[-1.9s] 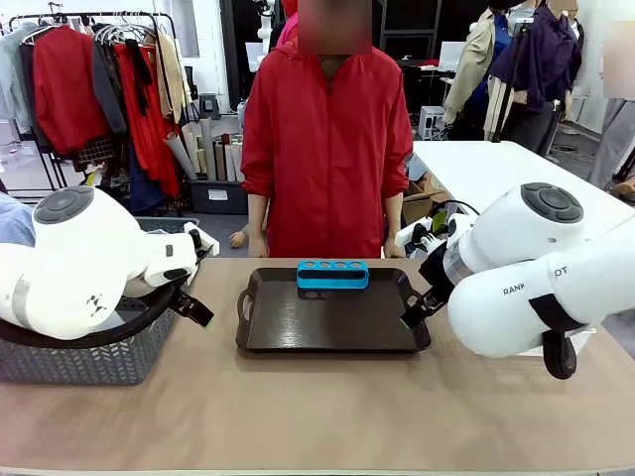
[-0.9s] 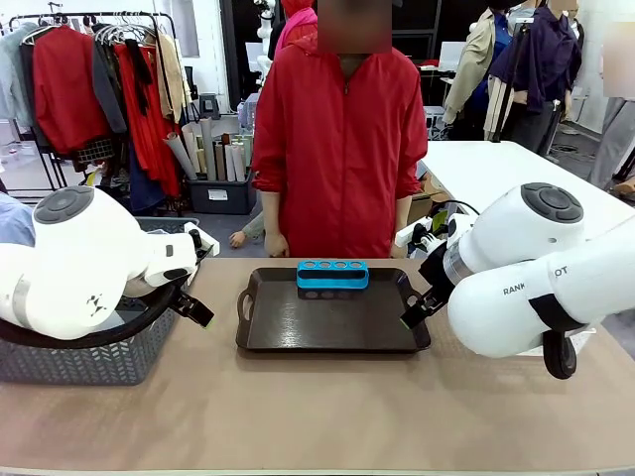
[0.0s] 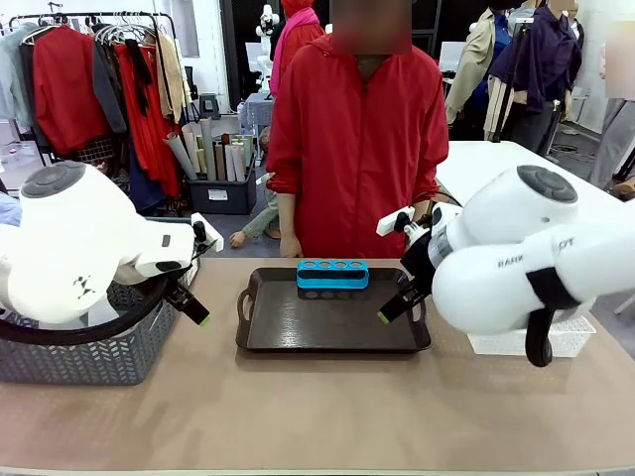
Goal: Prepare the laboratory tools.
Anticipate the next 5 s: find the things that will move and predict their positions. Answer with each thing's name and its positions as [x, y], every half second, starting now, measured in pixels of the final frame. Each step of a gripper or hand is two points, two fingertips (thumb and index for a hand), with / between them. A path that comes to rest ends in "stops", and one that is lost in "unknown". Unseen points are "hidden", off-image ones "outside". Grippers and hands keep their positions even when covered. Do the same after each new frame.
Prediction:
hand on the left: [300, 256]/[294, 265] [298, 257]/[292, 265] [294, 258]/[288, 267] [291, 260]/[285, 269] stops
hand on the right: [409, 252]/[414, 262] [407, 254]/[412, 263] [404, 257]/[409, 266] [400, 259]/[405, 268] [399, 261]/[404, 270] [397, 261]/[402, 270] [396, 261]/[401, 270] [395, 261]/[400, 270] [400, 260]/[406, 268] [407, 258]/[414, 266] [414, 257]/[421, 264]
robot's left gripper: [203, 320]/[178, 293] [191, 283]/[168, 252] [187, 281]/[164, 250] [189, 281]/[166, 250] [195, 284]/[181, 259] [170, 229]/[157, 207] [164, 189]/[148, 168] [147, 168]/[135, 149] [128, 161]/[117, 141] [109, 152]/[96, 132] [104, 149]/[91, 128]
robot's right gripper: [403, 288]/[373, 308] [421, 241]/[393, 258] [425, 237]/[397, 254] [425, 237]/[397, 254] [420, 222]/[393, 238] [432, 187]/[410, 201] [458, 159]/[439, 172] [478, 145]/[462, 156] [491, 117]/[477, 127] [503, 111]/[494, 118] [517, 113]/[508, 120]

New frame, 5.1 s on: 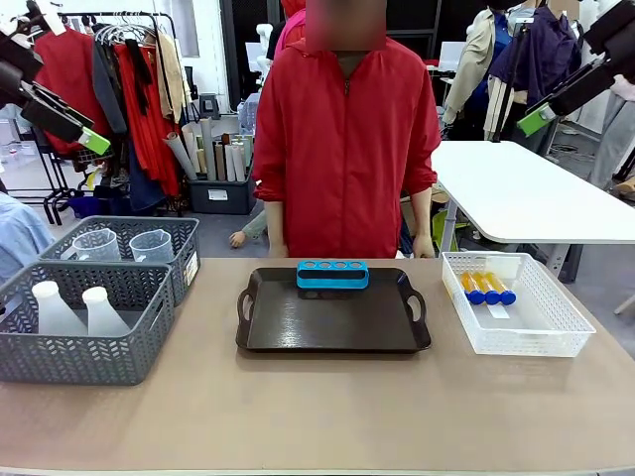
blue-capped test tube with amber liquid: [500, 289] [500, 289] [500, 289] [503, 281] [482, 228] [380, 120] [358, 65] [345, 14] [341, 5] [340, 14] [350, 142]
hand on the right: [416, 257]/[423, 264] [456, 265]/[468, 271] [497, 274]/[513, 278] [503, 283]/[517, 290] [481, 222]/[493, 221] [386, 109]/[380, 94] outside outside outside outside [358, 125]/[352, 112]
robot's left gripper: [104, 149]/[91, 128] [104, 149]/[91, 128] [104, 149]/[91, 128] [76, 156]/[58, 134] [67, 162]/[36, 148] [73, 165]/[43, 153] [76, 176]/[43, 168] [92, 210]/[54, 210] [102, 228]/[65, 230] [103, 237]/[67, 241] [101, 247]/[64, 250]

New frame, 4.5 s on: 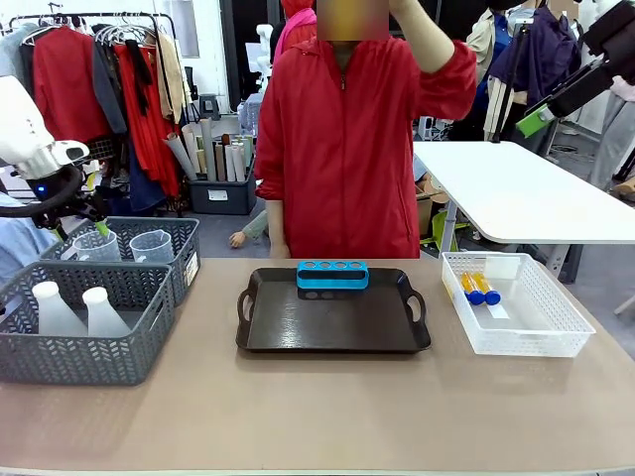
blue-capped test tube with amber liquid: [340, 14] [350, 142] [360, 241] [359, 250] [357, 259] [356, 264] stops
blue-capped test tube with amber liquid: [485, 289] [485, 289] [485, 289] [485, 289] [485, 289] [486, 289] [487, 289] [487, 289] [486, 268] [419, 192] [353, 102]
clear plastic measuring cup: [97, 255] [97, 255] [97, 255] [98, 254] [98, 253] [98, 245] [96, 224] [87, 186] [84, 173] [88, 174] [109, 179]
hand on the left: [290, 261]/[284, 270] [287, 260]/[281, 269] [281, 258]/[275, 267] [276, 259]/[270, 268] [272, 260]/[266, 269] [271, 261]/[265, 270] [277, 260]/[272, 269] [286, 254]/[281, 263] [289, 252]/[284, 261] stops
hand on the right: outside [358, 125]/[352, 112] [368, 232]/[361, 220] [373, 236]/[373, 230] [379, 240]/[385, 241] [384, 242]/[392, 246] [405, 246]/[410, 251] [486, 281]/[502, 286] [482, 264]/[498, 269] [430, 185]/[418, 174] [359, 85]/[350, 70]
robot's left gripper: [103, 237]/[67, 241] [101, 247]/[64, 250] [102, 259]/[66, 261] [100, 264]/[70, 264] [94, 268]/[84, 268] [91, 263]/[85, 263] [83, 233]/[78, 233] [66, 199]/[60, 197] [52, 180]/[47, 177] [55, 185]/[51, 182] [77, 188]/[73, 184]

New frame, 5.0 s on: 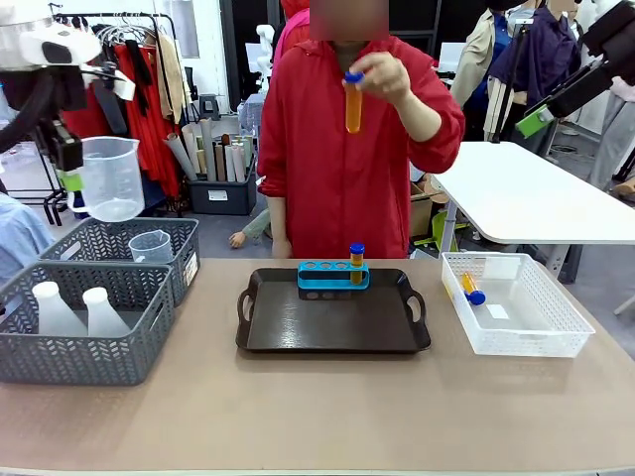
blue-capped test tube with amber liquid: [353, 102] [331, 29] [330, 4] [330, 30] [335, 107] [340, 197] [341, 244] [341, 262] [341, 264] [341, 264] hidden
clear plastic measuring cup: [109, 179] [176, 182] [262, 204] [294, 213] [308, 222] [306, 228] [297, 229] [299, 230] [332, 250] [358, 264] [367, 282]
hand on the left: [291, 257]/[285, 266] [290, 260]/[284, 269] [288, 261]/[282, 270] [287, 260]/[281, 269] [286, 259]/[280, 268] [282, 259]/[276, 268] [277, 259]/[271, 268] [272, 260]/[266, 269] [269, 261]/[263, 270] [273, 262]/[267, 271] [286, 259]/[280, 268]
hand on the right: [359, 85]/[350, 70] [338, 6]/[326, 0] outside [335, 19]/[330, 4] [340, 90]/[334, 73] [346, 187]/[340, 172] [345, 234]/[338, 223] [368, 227]/[349, 221] [385, 243]/[390, 245] [405, 237]/[420, 239] [451, 247]/[463, 250]
robot's left gripper: [77, 188]/[73, 184] [146, 188]/[144, 184] [230, 204]/[229, 200] [275, 216]/[276, 213] [276, 217]/[276, 213] [282, 237]/[282, 234] [266, 230]/[266, 226] [269, 231]/[268, 228] [304, 251]/[304, 247] [334, 263]/[335, 260] [343, 283]/[343, 279]

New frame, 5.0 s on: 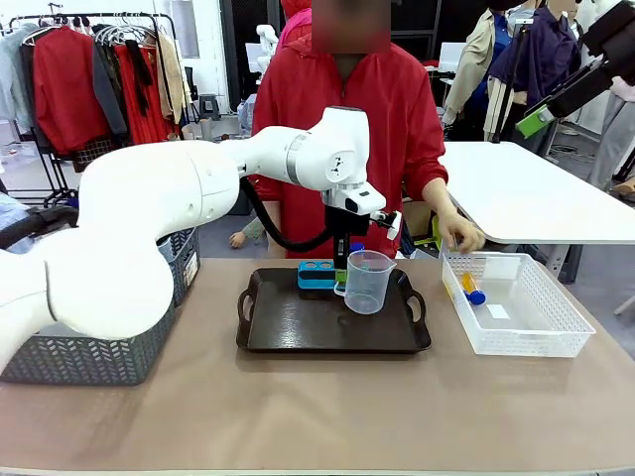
blue-capped test tube with amber liquid: [471, 289] [471, 289] [475, 286] [476, 257] [467, 218] [422, 138] [376, 57] [349, 9] hidden hidden [343, 34]
hand on the right: [451, 247]/[463, 250] [469, 290]/[484, 297] [471, 289]/[487, 295] [472, 251]/[489, 253] [472, 221]/[491, 220] outside outside outside outside outside [350, 10]/[342, 0]
robot's left gripper: [343, 283]/[343, 279] [343, 289]/[344, 285] [343, 291]/[345, 283] [344, 281]/[348, 263] [344, 268]/[348, 248] [343, 266]/[346, 245] [325, 233]/[321, 213] [271, 243]/[260, 218] [237, 252]/[222, 225] [241, 255]/[226, 228] [206, 254]/[181, 228]

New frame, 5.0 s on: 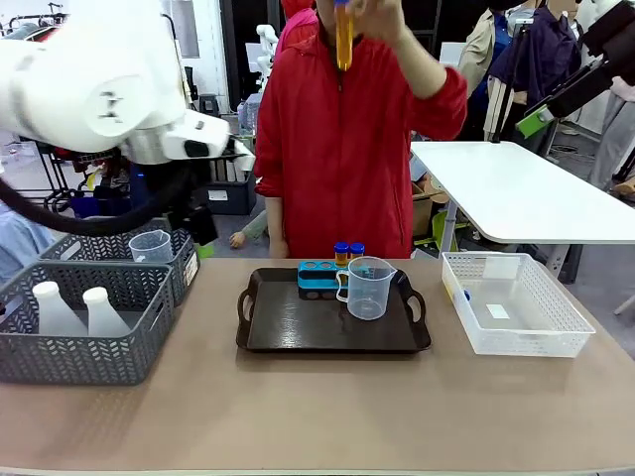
blue-capped test tube with amber liquid: [343, 34] [333, 173] [326, 239] [325, 259] stops
blue-capped test tube with amber liquid: [457, 290] [457, 290] [457, 290] [457, 290] [457, 290] [457, 290] [457, 290] [457, 290] [459, 289] [415, 202] [370, 116]
hand on the left: [287, 257]/[281, 266] [286, 253]/[281, 262] [286, 251]/[281, 260] [285, 251]/[280, 260] [279, 254]/[274, 262] [271, 258]/[265, 266] [272, 261]/[266, 270] [279, 258]/[273, 267] [288, 253]/[283, 262] [288, 256]/[282, 264] [288, 258]/[282, 267]
hand on the right: [350, 10]/[342, 0] [340, 160]/[332, 149] [332, 228]/[325, 219] [332, 247]/[323, 242] [349, 251]/[347, 250] [381, 250]/[396, 259] [389, 258]/[399, 265] [437, 227]/[446, 237] [460, 286]/[472, 297] [418, 195]/[423, 196] [375, 104]/[375, 95]
robot's left gripper: [206, 254]/[181, 228] [127, 256]/[92, 236] [102, 255]/[65, 241] [103, 254]/[65, 239] [68, 262]/[28, 255] [63, 265]/[24, 261] [69, 271]/[30, 267] [67, 279]/[27, 277] [69, 288]/[27, 287] [67, 296]/[25, 296] [61, 301]/[31, 301]

